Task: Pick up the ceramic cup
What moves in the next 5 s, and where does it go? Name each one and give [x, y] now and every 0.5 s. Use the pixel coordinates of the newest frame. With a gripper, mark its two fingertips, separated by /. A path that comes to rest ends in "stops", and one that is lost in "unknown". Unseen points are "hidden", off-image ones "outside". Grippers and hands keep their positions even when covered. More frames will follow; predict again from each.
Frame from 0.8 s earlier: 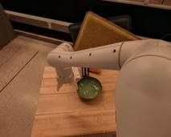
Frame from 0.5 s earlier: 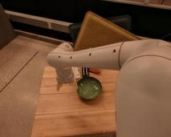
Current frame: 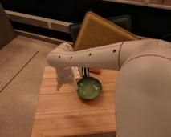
robot's right gripper: [59, 90]/[76, 88] [59, 90]/[76, 88] [59, 90]/[76, 88] [60, 87]/[76, 84] [56, 73]/[69, 64] [54, 66]/[65, 56] [68, 66]/[79, 56] [76, 66]/[87, 57] [76, 66]/[87, 57] [76, 58]/[88, 51] [78, 60]/[89, 54]

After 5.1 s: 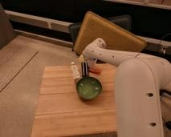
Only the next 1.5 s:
robot's right gripper: [79, 60]/[89, 55] [77, 60]/[87, 55] [75, 66]/[85, 60] [82, 65]/[90, 62]

